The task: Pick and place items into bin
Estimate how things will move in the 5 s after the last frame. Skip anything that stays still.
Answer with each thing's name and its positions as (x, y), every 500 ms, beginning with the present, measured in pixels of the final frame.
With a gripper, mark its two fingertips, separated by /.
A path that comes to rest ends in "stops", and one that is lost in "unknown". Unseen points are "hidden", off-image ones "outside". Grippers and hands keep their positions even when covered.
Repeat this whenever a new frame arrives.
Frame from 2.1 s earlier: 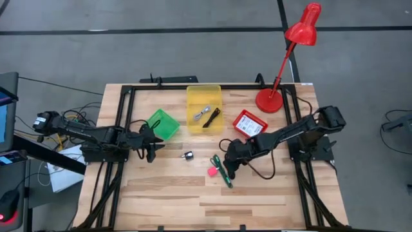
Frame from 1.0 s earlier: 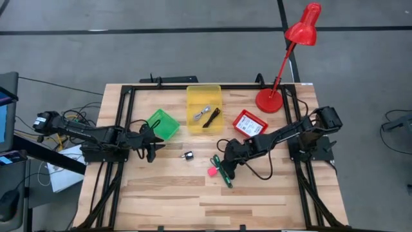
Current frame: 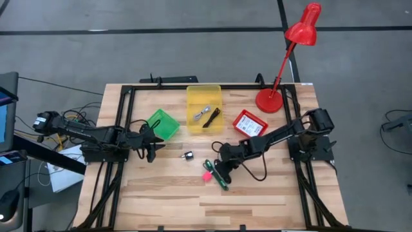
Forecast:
black cable with red tie: (221, 171) (218, 157) (211, 138) (210, 107) (210, 117) stops
robot's right gripper: (225, 171)/(225, 170) (225, 164)/(225, 163) (213, 137)/(213, 137) (211, 107)/(212, 106) (206, 118)/(210, 114) (213, 150)/(215, 145) (219, 173)/(222, 167) (218, 180)/(221, 174) (217, 184)/(220, 178) (217, 183)/(220, 178) (217, 180)/(220, 176)

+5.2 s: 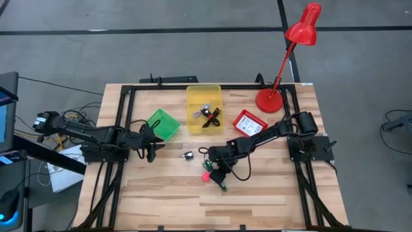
green bundled cable: (215, 175) (214, 168) (214, 160) (213, 149) (210, 124) (208, 104) stops
robot's left gripper: (164, 141)/(166, 145) (164, 141)/(166, 145) (164, 141)/(166, 145) (164, 141)/(166, 145) (164, 141)/(166, 145) (164, 141)/(166, 145) (164, 141)/(166, 145) (164, 141)/(166, 145) (164, 141)/(166, 145) (165, 134)/(167, 138) (180, 138)/(181, 143)
robot's right gripper: (218, 179)/(220, 176) (218, 178)/(221, 175) (219, 174)/(219, 173) (216, 155)/(217, 155) (209, 120)/(209, 120) (209, 101)/(212, 99) (209, 122)/(212, 119) (235, 131)/(239, 127) (250, 141)/(253, 136) (251, 141)/(254, 136) (253, 140)/(256, 136)

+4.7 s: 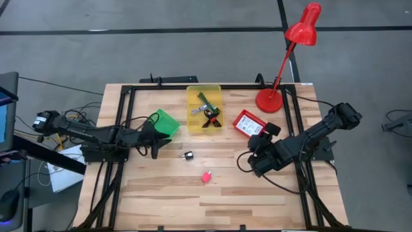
robot's left gripper: (170, 136)/(172, 139) (184, 141)/(186, 148) (187, 150)/(188, 158) (185, 146)/(187, 153) (187, 148)/(190, 155) (190, 145)/(193, 152) (189, 147)/(192, 155) (188, 148)/(191, 157) stops

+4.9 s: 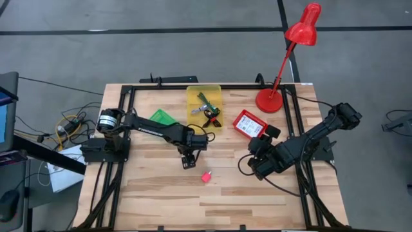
robot's left gripper: (188, 149)/(190, 159) (187, 154)/(189, 163) (188, 154)/(189, 162) (189, 155)/(190, 161) (187, 154)/(188, 159) (175, 134)/(176, 140) (167, 120)/(168, 127) stops

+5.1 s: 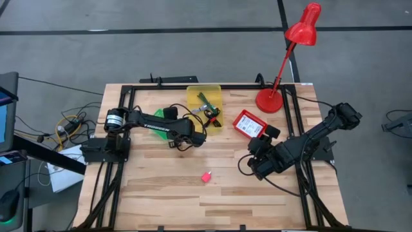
robot's left gripper: (167, 120)/(168, 126) (168, 119)/(168, 126) (157, 120)/(158, 126) (156, 121)/(156, 127) (161, 120)/(162, 127) (162, 119)/(162, 127) (160, 120)/(159, 129) (181, 134)/(182, 144) (193, 143)/(197, 151) (199, 153)/(204, 160) (201, 155)/(206, 162)

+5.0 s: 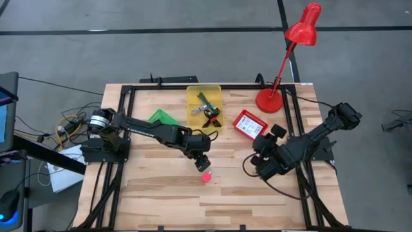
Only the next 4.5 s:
robot's left gripper: (201, 155)/(206, 162) (201, 161)/(207, 168) (203, 167)/(208, 175) (202, 166)/(207, 174) (202, 168)/(207, 176) (204, 173)/(209, 181) (204, 171)/(210, 179) stops
robot's right gripper: (257, 140)/(260, 136) (258, 140)/(261, 136) (258, 141)/(261, 137) (257, 142)/(260, 137) (260, 150)/(263, 145) (260, 155)/(263, 150) stops

